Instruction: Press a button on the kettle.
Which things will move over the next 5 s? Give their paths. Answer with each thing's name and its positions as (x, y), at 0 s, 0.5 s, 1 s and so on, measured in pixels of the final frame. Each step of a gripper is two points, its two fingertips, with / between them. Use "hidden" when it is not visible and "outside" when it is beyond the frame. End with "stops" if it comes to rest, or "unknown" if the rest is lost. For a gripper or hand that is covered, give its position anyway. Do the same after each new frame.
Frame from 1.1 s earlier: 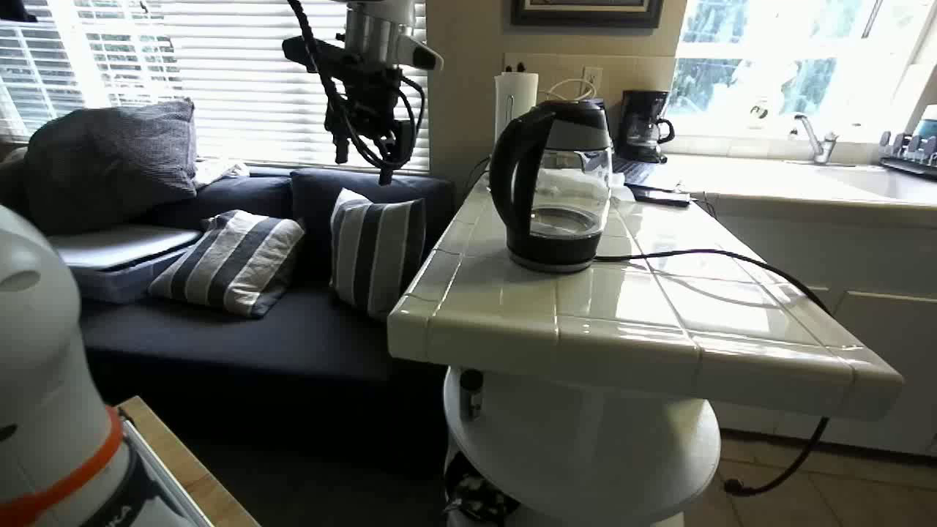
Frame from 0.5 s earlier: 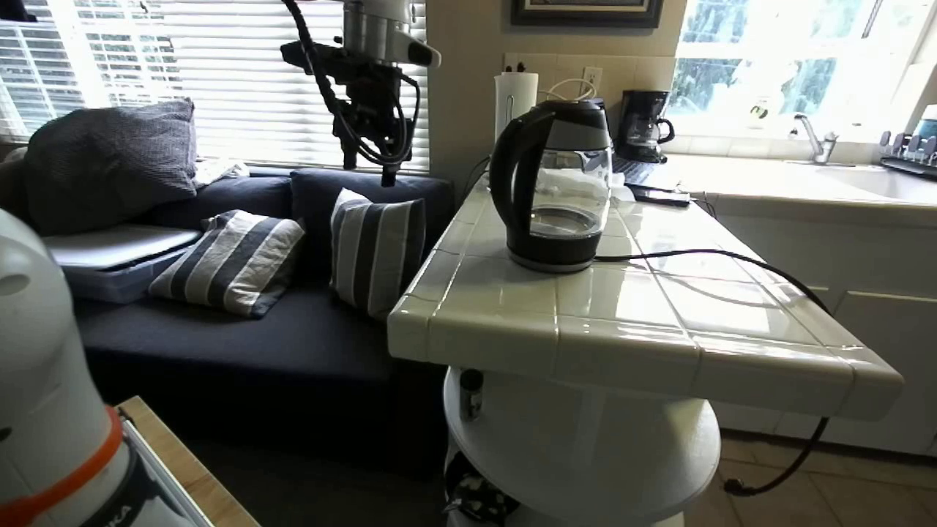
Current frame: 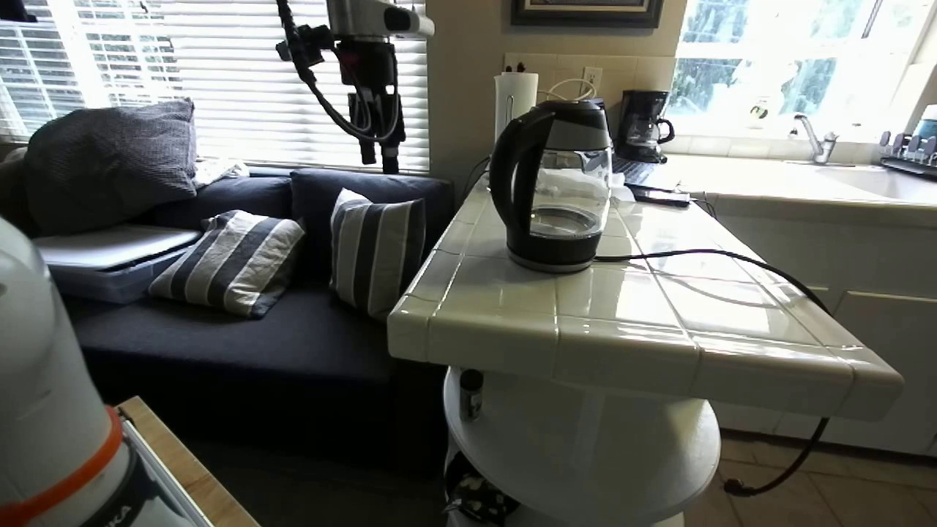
gripper: (393, 173)/(372, 165) (417, 144)/(413, 142) (453, 99)/(453, 99) (494, 80)/(494, 80) (508, 82)/(508, 82) (506, 106)/(505, 106) (508, 115)/(508, 115) (515, 114)/(514, 114) (518, 118)/(518, 118) stops

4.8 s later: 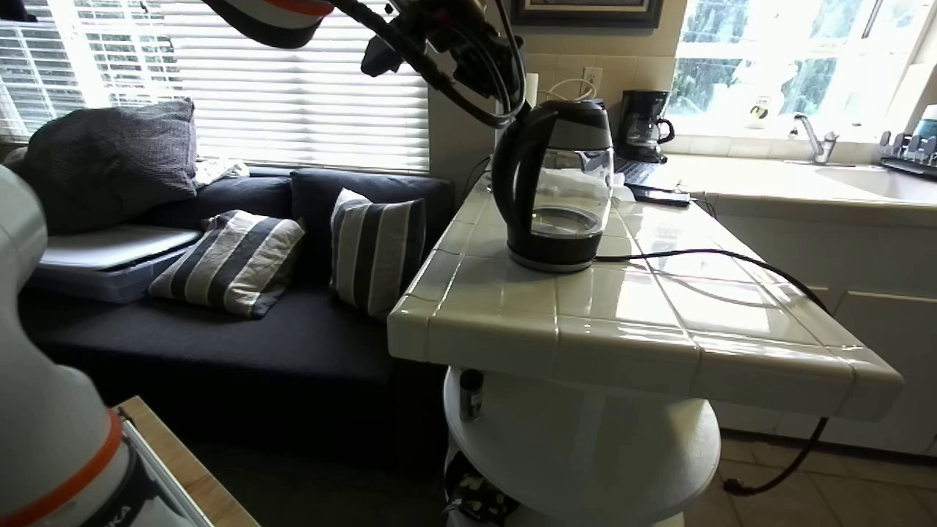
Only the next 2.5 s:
gripper: (524, 114)/(524, 114) (504, 116)/(504, 116) (463, 109)/(462, 109) (443, 82)/(434, 89) (445, 11)/(409, 38) unknown

